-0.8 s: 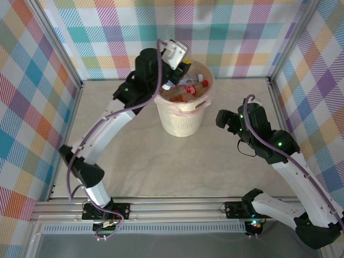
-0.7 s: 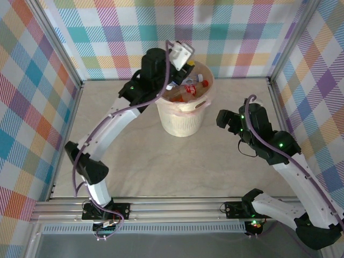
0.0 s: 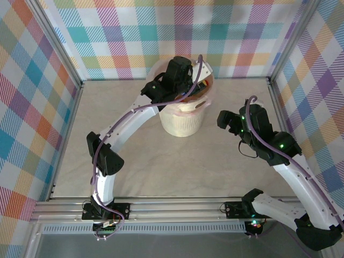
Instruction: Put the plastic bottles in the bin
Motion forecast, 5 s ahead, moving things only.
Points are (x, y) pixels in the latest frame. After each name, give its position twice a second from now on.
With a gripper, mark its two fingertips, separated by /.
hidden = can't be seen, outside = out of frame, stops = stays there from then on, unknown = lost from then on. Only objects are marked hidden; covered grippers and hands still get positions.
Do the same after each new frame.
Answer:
clear bottle with blue label and white cap: (192, 86) (191, 87) (190, 87) (187, 86) stops
robot's left gripper: (194, 68)/(203, 81) (193, 65)/(206, 85) (189, 65)/(203, 84) (182, 63)/(196, 78) (184, 71)/(195, 83) (184, 70)/(199, 86) (161, 59)/(183, 74) (110, 102)/(136, 103) (87, 137)/(109, 129) (87, 145)/(106, 136) (97, 139)/(116, 134)
robot's right gripper: (224, 115)/(245, 122) (224, 115)/(246, 122) (224, 115)/(245, 122) (223, 115)/(245, 122) (224, 115)/(246, 122) (224, 115)/(246, 122) (226, 116)/(248, 122) (232, 123)/(254, 128) (228, 128)/(250, 130) (228, 127)/(249, 128) (225, 123)/(244, 123)

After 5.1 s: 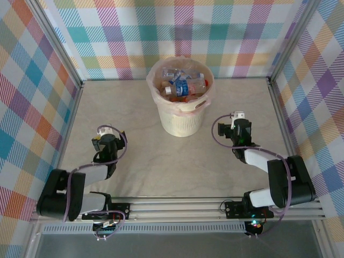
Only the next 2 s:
robot's left gripper: (100, 137)/(119, 132) (107, 132)/(126, 129) (110, 127)/(128, 126) stops

